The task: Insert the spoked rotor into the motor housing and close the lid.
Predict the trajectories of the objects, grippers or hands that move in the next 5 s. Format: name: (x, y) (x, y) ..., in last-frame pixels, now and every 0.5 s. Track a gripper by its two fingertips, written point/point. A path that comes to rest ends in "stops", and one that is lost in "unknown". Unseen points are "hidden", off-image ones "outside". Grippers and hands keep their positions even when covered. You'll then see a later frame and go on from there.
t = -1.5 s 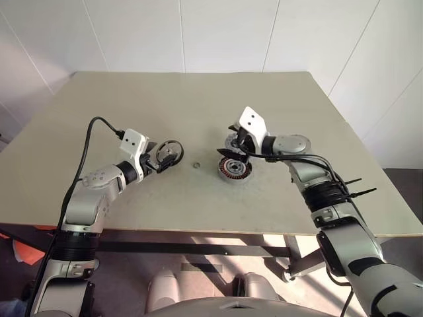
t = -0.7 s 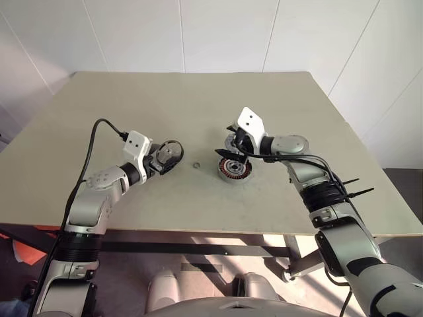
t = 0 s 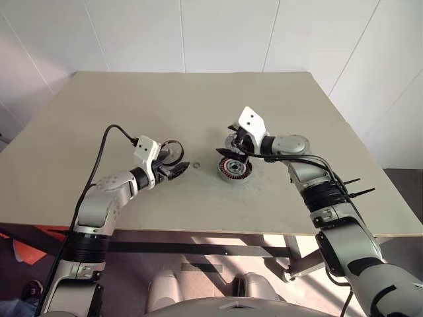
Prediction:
small metal ring: (196, 165) (196, 165) (196, 165) (196, 165) (197, 165) (197, 166) (205, 161) (213, 155) (224, 158) (230, 162) (237, 166)
left gripper: (171, 151)/(190, 162) (178, 155)/(197, 166) (186, 158)/(204, 169) (192, 160)/(210, 172) (194, 162)/(207, 170) (197, 164)/(204, 168) (205, 158)/(211, 162) (212, 152)/(217, 156) (222, 154)/(227, 158) (229, 158)/(233, 162) (236, 162)/(240, 166)
right gripper: (215, 149)/(228, 127) (216, 149)/(229, 127) (217, 148)/(229, 126) (218, 148)/(230, 125) (218, 147)/(231, 124) (219, 146)/(232, 124) (232, 133)/(245, 114) (245, 120)/(258, 104) (254, 115)/(266, 101) (254, 116)/(267, 103) (254, 117)/(267, 105)

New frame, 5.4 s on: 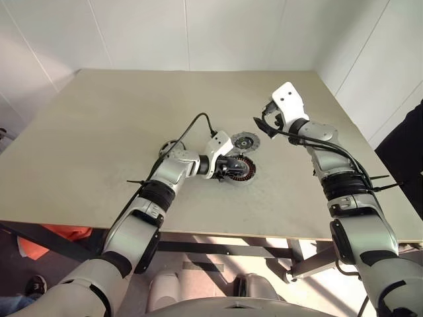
left gripper: (238, 160)/(246, 170) (227, 149)/(235, 158) (188, 137)/(198, 145) (181, 138)/(191, 145) (177, 139)/(187, 145) (174, 140)/(184, 146) (174, 141)/(183, 148) (176, 142)/(186, 150) (176, 143)/(185, 150) stops
right gripper: (253, 118)/(267, 105) (247, 127)/(260, 119) (237, 143)/(244, 135) (239, 155)/(243, 150) (238, 165)/(240, 161) (235, 168)/(238, 165) (233, 166)/(236, 164) (233, 159)/(236, 157) (232, 164)/(235, 161) (234, 160)/(237, 157) (233, 165)/(236, 162)

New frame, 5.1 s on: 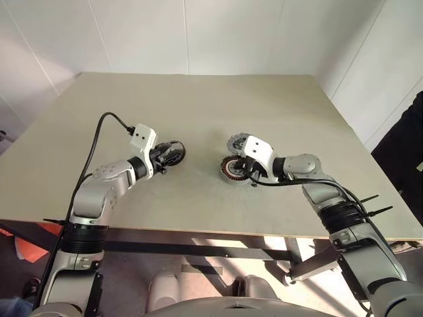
spoked rotor: (172, 153) (172, 153) (172, 153) (172, 153) (172, 153) (172, 153) (172, 153) (172, 153) (174, 153) (178, 152) (180, 149)
left gripper: (172, 143)/(182, 151) (171, 144)/(181, 151) (169, 144)/(179, 151) (166, 144)/(177, 150) (165, 143)/(176, 149) (165, 143)/(175, 149) (162, 144)/(173, 149) (159, 148)/(167, 151) (162, 152)/(165, 154) (173, 150)/(176, 153) (178, 147)/(182, 150)
right gripper: (233, 166)/(235, 164) (232, 167)/(235, 164) (232, 167)/(235, 164) (234, 164)/(237, 161) (234, 165)/(236, 163) (235, 162)/(237, 159) (234, 158)/(237, 156) (232, 143)/(234, 141) (232, 139)/(234, 137) stops

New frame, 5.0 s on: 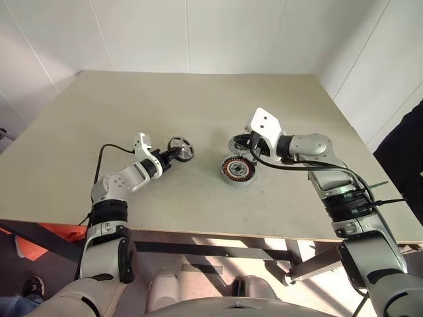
spoked rotor: (180, 149) (187, 149) (213, 142) (231, 148) (235, 156) (240, 163) stops
left gripper: (178, 147)/(182, 150) (186, 146)/(189, 148) (210, 139)/(213, 142) (227, 145)/(230, 148) (231, 151)/(234, 156) (235, 157)/(238, 164) (231, 156)/(234, 162) (220, 150)/(222, 153) (195, 148)/(197, 150) (180, 148)/(182, 150) (179, 147)/(182, 149)
right gripper: (233, 139)/(235, 137) (237, 137)/(239, 135) (262, 119)/(265, 117) (264, 117)/(267, 115) (263, 120)/(266, 117) (262, 122)/(265, 120) (259, 124)/(261, 121) (251, 126)/(254, 123) (233, 139)/(235, 136) (226, 159)/(228, 157) (230, 159)/(232, 157)

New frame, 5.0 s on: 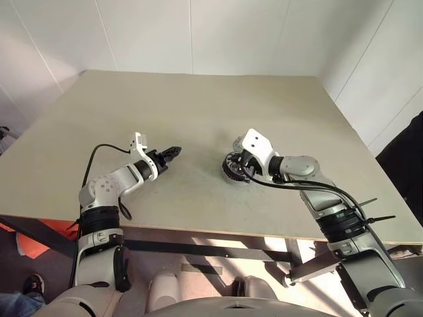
spoked rotor: (239, 166) (238, 166) (238, 166) (238, 166) (239, 166) (239, 166) (239, 166) (240, 163) (251, 152) (262, 150) (273, 147)
left gripper: (179, 147)/(182, 149) (181, 148)/(183, 150) (182, 149)/(184, 150) (182, 150)/(184, 152) (182, 152)/(184, 154) (182, 153)/(184, 155) (182, 153)/(184, 155) (181, 153)/(183, 155) (183, 155)/(185, 157) stops
right gripper: (230, 159)/(233, 157) (236, 159)/(239, 155) (241, 160)/(244, 154) (237, 163)/(242, 153) (235, 164)/(240, 154) (232, 167)/(237, 157) (234, 164)/(237, 158) (236, 161)/(239, 155) (248, 152)/(251, 146) (258, 150)/(262, 144) (269, 147)/(272, 142)

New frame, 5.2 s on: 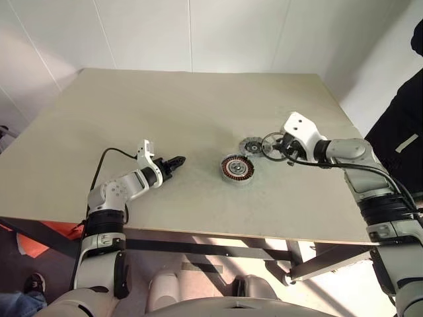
spoked rotor: (276, 147) (288, 144) (287, 152) (286, 155) (287, 154) (287, 154) (286, 154) (286, 154) (287, 154) (285, 153) (282, 152)
right gripper: (272, 147)/(276, 141) (283, 144)/(287, 138) (282, 146)/(287, 138) (265, 148)/(273, 137) (241, 157)/(247, 149) (236, 163)/(241, 158) (246, 152)/(250, 148) (278, 129)/(280, 124) (296, 137)/(299, 134) (294, 148)/(298, 146) (286, 151)/(290, 149)

